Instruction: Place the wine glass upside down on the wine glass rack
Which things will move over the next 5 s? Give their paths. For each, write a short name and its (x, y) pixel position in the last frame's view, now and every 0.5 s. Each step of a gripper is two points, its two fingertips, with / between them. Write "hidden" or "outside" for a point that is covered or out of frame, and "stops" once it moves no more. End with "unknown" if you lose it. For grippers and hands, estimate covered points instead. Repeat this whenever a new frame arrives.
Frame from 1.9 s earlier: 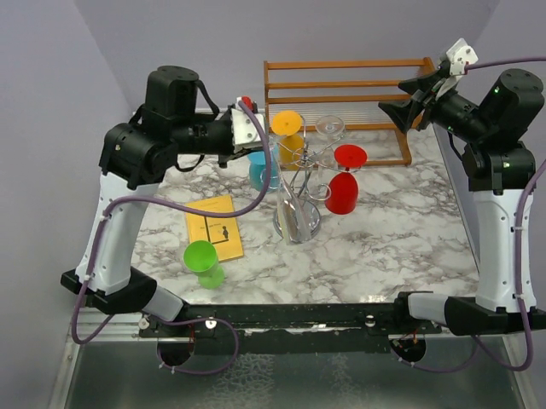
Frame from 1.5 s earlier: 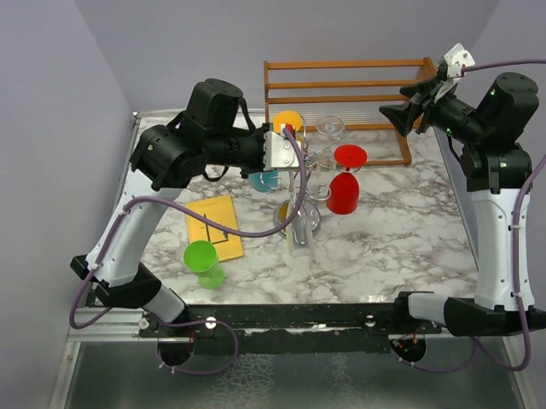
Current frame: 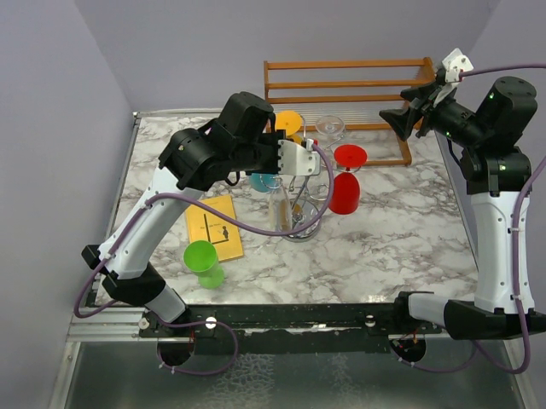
clear wine glass: (279, 205) (271, 208) (266, 211) (260, 215) (266, 217) (270, 222) (272, 224) (273, 222) (272, 219) (274, 198) (274, 198)
robot's left gripper: (276, 153)/(276, 154) (272, 155)/(272, 157) (268, 158)/(268, 159) (265, 163)/(264, 164) (272, 165)/(272, 167) (278, 173)/(278, 174) (280, 177)/(279, 178) (278, 179)/(276, 185) (278, 181)/(275, 190) (274, 180)/(270, 196) (236, 164)/(237, 203)
robot's right gripper: (382, 111)/(401, 93) (382, 111)/(402, 93) (383, 111)/(402, 93) (383, 112)/(403, 94) (385, 113)/(405, 95) (385, 115)/(404, 97) (384, 115)/(404, 98) (384, 116)/(403, 99) (384, 117)/(403, 100) (385, 117)/(404, 100) (391, 115)/(413, 97)

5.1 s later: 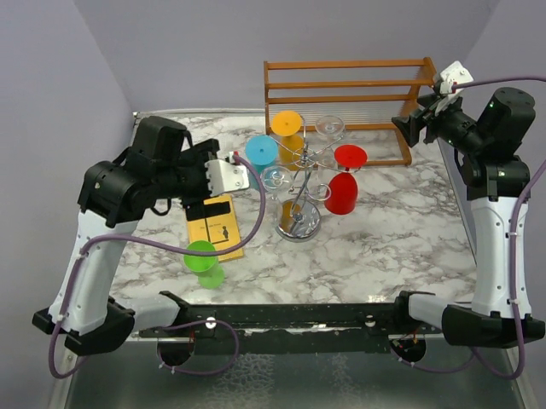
green wine glass: (205, 263) (205, 263) (205, 263) (205, 263) (204, 256) (203, 239) (205, 224) (203, 153) (229, 82) (289, 60) (320, 66)
yellow book: (214, 229) (214, 229) (214, 229) (214, 229) (214, 226) (213, 213) stops
robot's left gripper: (215, 168)/(221, 206) (174, 205)/(192, 234) (186, 229)/(199, 251) (194, 237)/(200, 248) (199, 235)/(200, 236) (198, 216)/(198, 217) (201, 219)/(201, 219) (181, 145)/(181, 145) (192, 55)/(193, 56) (249, 44)/(249, 44) (289, 52)/(289, 52)
robot's right gripper: (394, 117)/(417, 99) (402, 126)/(434, 105) (406, 148)/(440, 129) (409, 148)/(443, 130) (406, 152)/(439, 136) (406, 147)/(440, 130) (401, 150)/(433, 131) (398, 141)/(427, 118) (386, 127)/(409, 109) (353, 118)/(370, 99) (357, 106)/(374, 93)

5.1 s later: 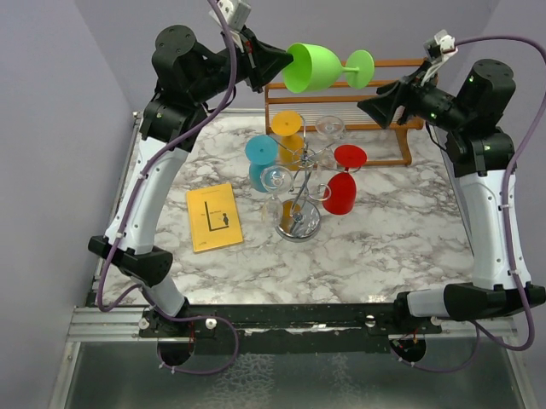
green wine glass: (325, 68) (328, 73) (332, 77) (341, 80) (353, 93) (353, 151) (352, 193) (347, 196) (340, 197) (331, 195) (320, 199)
robot's left gripper: (291, 54)/(291, 54) (295, 59)/(295, 59) (301, 62)/(302, 62) (301, 63)/(306, 69) (267, 53)/(289, 79) (244, 50)/(272, 77) (230, 50)/(259, 76) (198, 51)/(230, 72) (185, 50)/(218, 69) (172, 48)/(206, 65) (168, 46)/(203, 63)
robot's right gripper: (359, 102)/(376, 90) (367, 85)/(378, 79) (369, 82)/(375, 80) (376, 78)/(377, 78) (393, 76)/(395, 75) (385, 121)/(386, 119) (374, 154)/(374, 152) (358, 157)/(358, 155) (348, 159)/(348, 157) (338, 157)/(337, 155) (322, 163)/(321, 161)

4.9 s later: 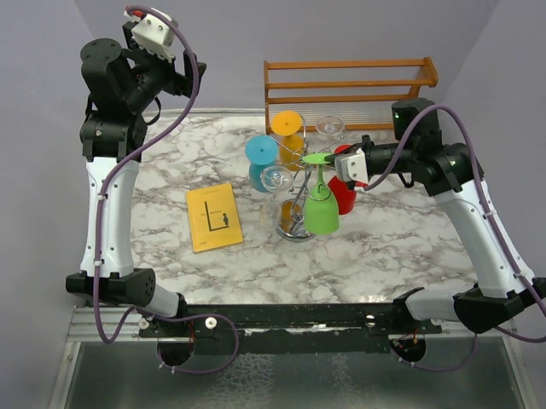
green wine glass: (321, 199) (314, 205) (315, 211) (318, 216) (321, 216) (325, 218) (322, 215) (317, 209) stops
robot's left gripper: (169, 46)/(203, 63) (163, 45)/(199, 61) (161, 44)/(197, 61) (161, 44)/(196, 61) (162, 45)/(197, 62) (163, 46)/(198, 63) (164, 46)/(199, 64) (164, 46)/(199, 65) (166, 53)/(200, 72) (164, 81)/(198, 96) (143, 93)/(183, 100)
robot's right gripper: (325, 162)/(324, 160) (316, 168)/(316, 167) (320, 172)/(319, 170) (322, 176)/(322, 174) (326, 177)/(325, 175) (332, 179)/(332, 177) (332, 186)/(331, 181) (337, 192)/(335, 181) (354, 195)/(355, 169) (391, 162)/(421, 131) (406, 132)/(447, 121)

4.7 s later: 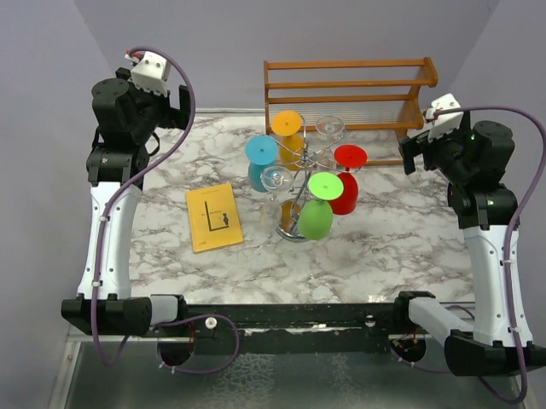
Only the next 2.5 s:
robot's left gripper: (153, 90)/(191, 101) (141, 98)/(181, 104) (141, 107)/(181, 114) (138, 119)/(179, 126) (138, 128)/(179, 135) (139, 132)/(179, 139)
robot's right gripper: (400, 147)/(438, 129) (413, 129)/(455, 118) (420, 131)/(465, 119) (419, 145)/(464, 132) (420, 149)/(466, 136) (419, 150)/(463, 138)

